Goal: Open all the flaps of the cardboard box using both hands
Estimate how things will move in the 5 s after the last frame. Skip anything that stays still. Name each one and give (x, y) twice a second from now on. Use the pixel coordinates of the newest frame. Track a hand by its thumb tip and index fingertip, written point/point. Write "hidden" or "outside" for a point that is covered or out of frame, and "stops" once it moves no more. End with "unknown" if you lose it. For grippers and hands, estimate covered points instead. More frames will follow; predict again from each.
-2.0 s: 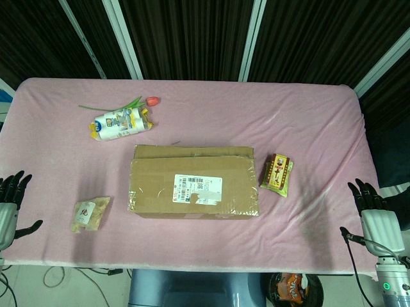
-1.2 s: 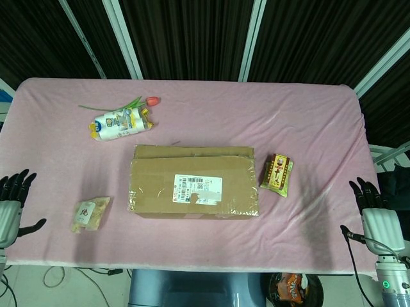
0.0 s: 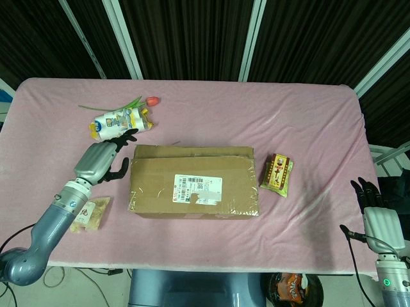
brown cardboard box: (194, 182) (194, 182) (194, 182) (195, 184) (196, 188) (196, 190) (195, 195) stops
left robot hand: (126, 159)/(137, 130) (144, 164)/(156, 139) (148, 163)/(161, 138) (151, 178)/(167, 149) (153, 207)/(173, 176) (153, 228)/(170, 188) (147, 237)/(161, 188) (92, 215)/(93, 168) (52, 217)/(39, 174) (43, 217)/(26, 174) (43, 216)/(25, 173)
right robot hand: (341, 225)/(351, 181) (341, 226)/(352, 181) (340, 226)/(351, 182) (340, 226)/(351, 182) (341, 226)/(352, 182) (341, 227)/(352, 182) (342, 227)/(354, 183) (342, 225)/(355, 180) (313, 214)/(324, 165) (258, 219)/(259, 169) (232, 213)/(230, 168)

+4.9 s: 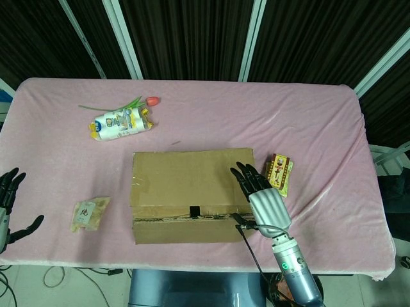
brown cardboard box: (195, 196) (195, 196) (195, 196) (194, 194) (194, 183) (195, 190) (196, 195) stops
left robot hand: (43, 216)/(25, 173) (42, 216)/(24, 172) (42, 214)/(23, 171) (42, 213)/(22, 171) (42, 213)/(21, 170) (43, 213)/(23, 171) (46, 214)/(30, 171) (62, 208)/(57, 167) (104, 188)/(122, 163) (155, 186)/(174, 171) (189, 187)/(208, 178)
right robot hand: (233, 214)/(231, 168) (229, 209)/(225, 166) (226, 198)/(225, 151) (222, 170)/(225, 120) (213, 123)/(223, 74) (218, 123)/(228, 74) (267, 154)/(279, 105) (319, 195)/(334, 149) (322, 201)/(336, 156) (323, 199)/(340, 153) (324, 198)/(342, 152)

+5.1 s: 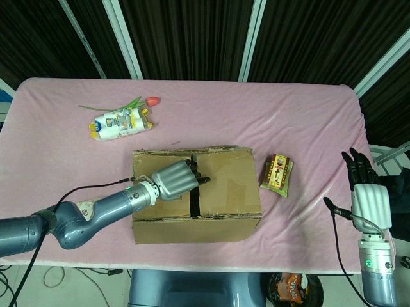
brown cardboard box: (196, 195) (193, 198) (192, 198) (192, 198) (190, 198) (181, 197) (175, 198) (185, 198) stops
left robot hand: (191, 188)/(209, 179) (191, 187)/(208, 177) (186, 183)/(204, 169) (170, 180)/(186, 169) (139, 182)/(157, 169) (105, 190)/(129, 174) (75, 201)/(100, 177) (60, 215)/(66, 175) (46, 225)/(38, 180) (40, 227)/(26, 184) (39, 227)/(26, 183)
right robot hand: (324, 198)/(343, 152) (322, 198)/(341, 152) (323, 196)/(343, 151) (322, 197)/(342, 151) (321, 198)/(340, 152) (319, 199)/(337, 153) (316, 199)/(333, 154) (307, 201)/(318, 155) (276, 198)/(270, 161) (207, 203)/(193, 188) (176, 209)/(162, 193)

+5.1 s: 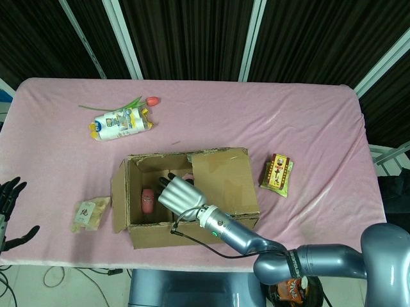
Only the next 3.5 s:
brown cardboard box: (187, 198) (188, 198) (190, 199) (192, 199) (193, 199) (195, 199) (195, 199) (201, 199)
right robot hand: (173, 210)/(158, 192) (178, 209)/(168, 184) (186, 208)/(174, 174) (193, 209)/(179, 165) (201, 207)/(186, 151) (215, 200)/(204, 133) (234, 185)/(231, 116) (261, 179)/(268, 109)

